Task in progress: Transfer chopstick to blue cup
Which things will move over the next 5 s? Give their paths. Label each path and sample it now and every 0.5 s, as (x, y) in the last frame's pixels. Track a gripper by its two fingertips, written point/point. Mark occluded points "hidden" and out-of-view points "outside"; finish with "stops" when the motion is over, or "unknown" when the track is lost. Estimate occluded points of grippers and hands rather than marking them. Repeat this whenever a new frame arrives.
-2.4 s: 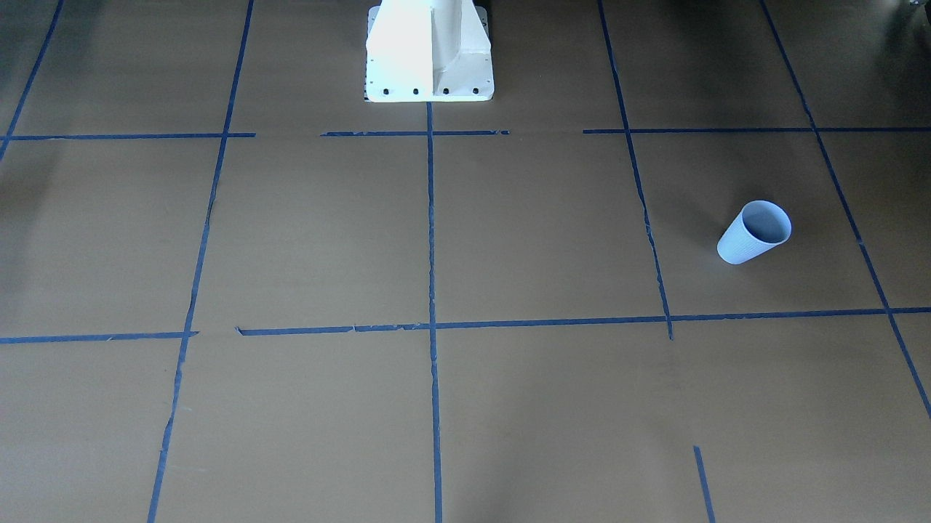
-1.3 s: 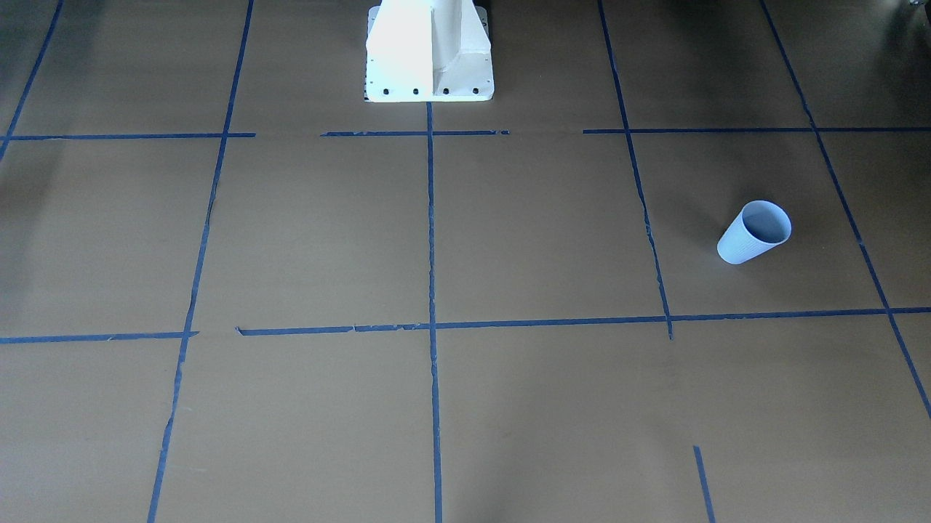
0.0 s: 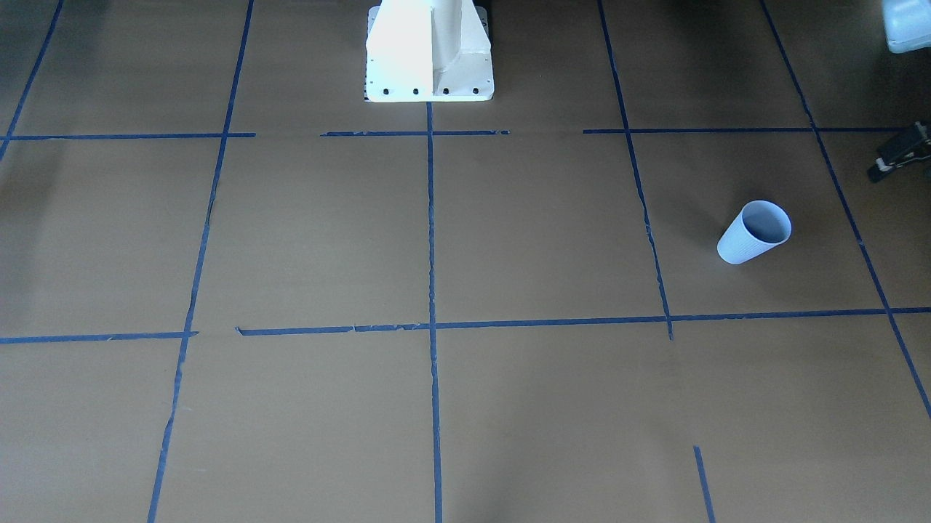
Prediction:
blue cup: (752, 234) (752, 234) (752, 234) (752, 234) (717, 226) (680, 218) (598, 225) (461, 250) (432, 256) stops
robot's left gripper: (924, 177)/(871, 178) (845, 202)/(797, 203) (817, 225)/(771, 226) (793, 227)/(760, 227) (771, 226)/(768, 226) (743, 215)/(740, 215) (601, 204)/(599, 205) (465, 242)/(463, 243) (448, 245)/(446, 245) (456, 246)/(452, 247) (476, 243)/(438, 250)

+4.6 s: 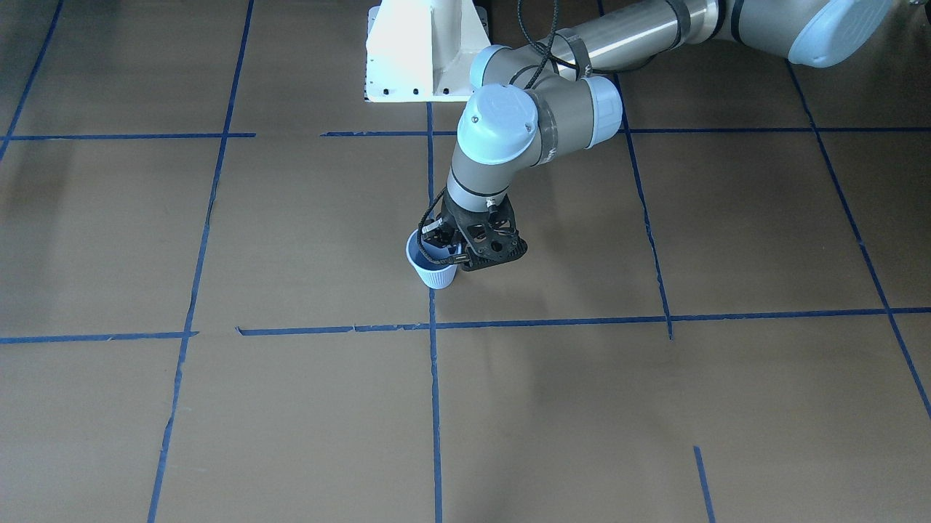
robot's left gripper: (458, 246)/(452, 248) (478, 242)/(436, 250) (518, 212)/(465, 222) (593, 206)/(538, 215) (612, 203)/(557, 212) stops

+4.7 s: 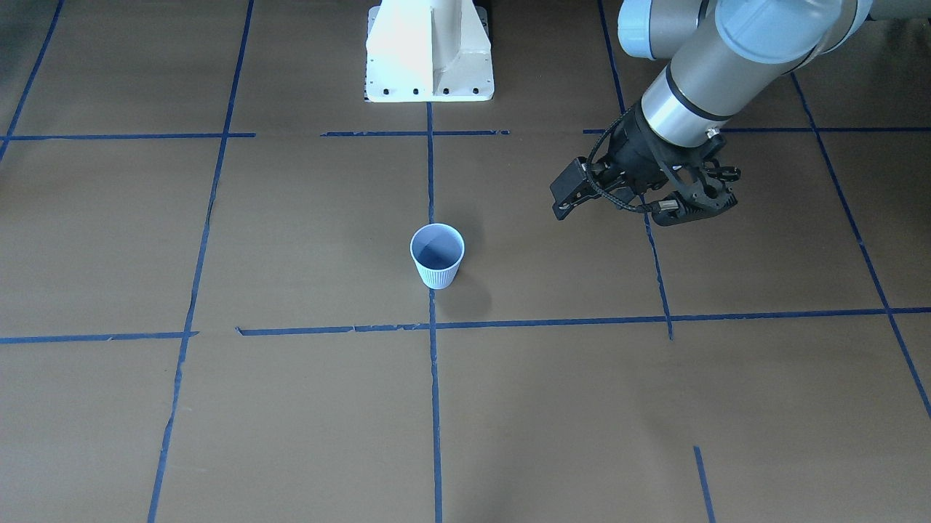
pink chopstick: hidden hidden hidden hidden hidden hidden (378, 207) (404, 228) (431, 250) (447, 264) (447, 266)
robot's left gripper: (613, 204)/(558, 213) (613, 204)/(558, 213) (644, 207)/(590, 216) (758, 221)/(700, 220) (895, 238)/(830, 231) outside/(877, 237) outside/(913, 233) outside/(924, 222) stops
robot's right gripper: outside outside outside outside (120, 200)/(113, 200) (299, 201)/(291, 202) (397, 213)/(390, 213) (438, 217)/(432, 218) (456, 221)/(448, 221) (482, 212)/(419, 217) (359, 183)/(284, 187)

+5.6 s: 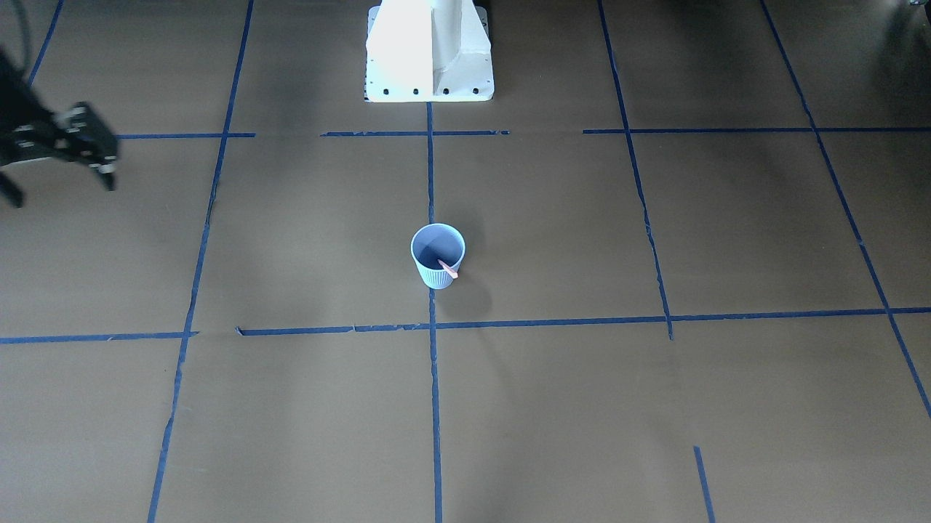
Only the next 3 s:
robot's right gripper: (111, 185)/(29, 201) outside outside outside outside stops

